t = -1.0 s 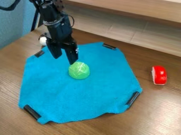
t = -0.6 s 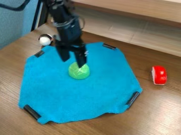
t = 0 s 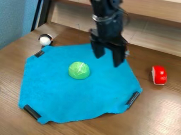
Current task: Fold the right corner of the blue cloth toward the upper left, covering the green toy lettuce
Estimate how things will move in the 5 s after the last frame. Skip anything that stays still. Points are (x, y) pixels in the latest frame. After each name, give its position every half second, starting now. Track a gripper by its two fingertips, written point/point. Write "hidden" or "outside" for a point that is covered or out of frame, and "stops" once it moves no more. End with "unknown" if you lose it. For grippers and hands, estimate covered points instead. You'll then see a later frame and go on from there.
blue cloth: (77, 83) (77, 83) (77, 83) (77, 83) (77, 83) (77, 83) (76, 83) (76, 83) (74, 83) (71, 82) (68, 82)
green toy lettuce: (79, 70) (79, 70) (79, 70) (79, 70) (79, 70) (79, 70) (80, 71) (81, 71) (82, 72) (82, 73) (83, 74)
black robot gripper: (98, 57)/(117, 67) (110, 74)/(129, 85) (119, 82)/(139, 94) (119, 88)/(140, 101) (119, 92)/(140, 105) (120, 94)/(141, 106) (124, 95)/(134, 101) (126, 95)/(130, 98) (118, 89)/(121, 91) (107, 80)/(110, 82) (96, 72)/(99, 73)

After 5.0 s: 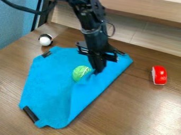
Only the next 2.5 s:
blue cloth: (68, 82) (65, 77) (63, 73) (59, 75) (54, 75) (56, 78)
black robot gripper: (96, 72)/(99, 73) (79, 55)/(82, 56) (65, 49)/(69, 50) (56, 58)/(59, 58) (46, 64)/(51, 64) (45, 55)/(59, 55)

